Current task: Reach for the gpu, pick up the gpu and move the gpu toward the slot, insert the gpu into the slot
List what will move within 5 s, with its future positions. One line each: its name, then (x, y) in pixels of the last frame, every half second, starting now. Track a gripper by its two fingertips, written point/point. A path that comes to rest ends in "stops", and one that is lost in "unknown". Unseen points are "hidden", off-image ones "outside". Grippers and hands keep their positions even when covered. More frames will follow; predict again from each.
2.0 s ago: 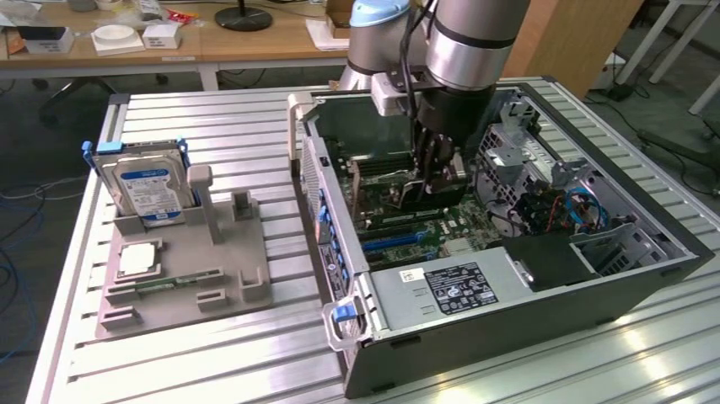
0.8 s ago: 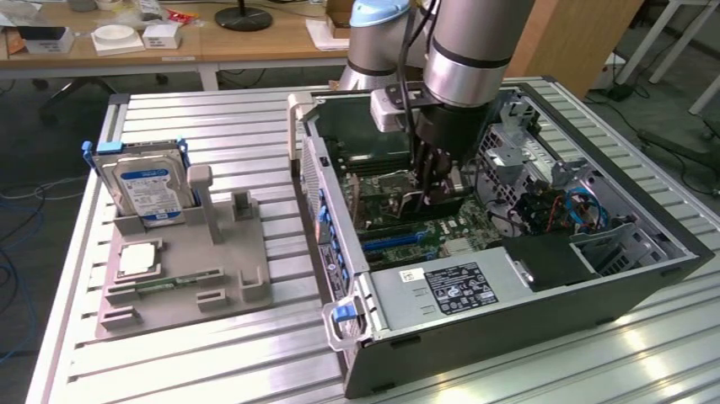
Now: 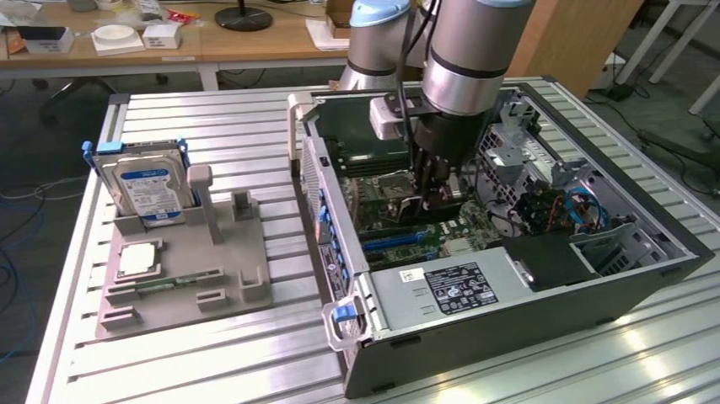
graphics card: (407, 210) (406, 213) (405, 216) (404, 217) (403, 219) (402, 222) (401, 224) stops
gripper: (418, 206)/(421, 215) (417, 209)/(421, 218) (416, 212)/(419, 221) (413, 214)/(417, 223) (413, 214)/(416, 223) (412, 217)/(415, 226) (410, 219)/(413, 228) stops

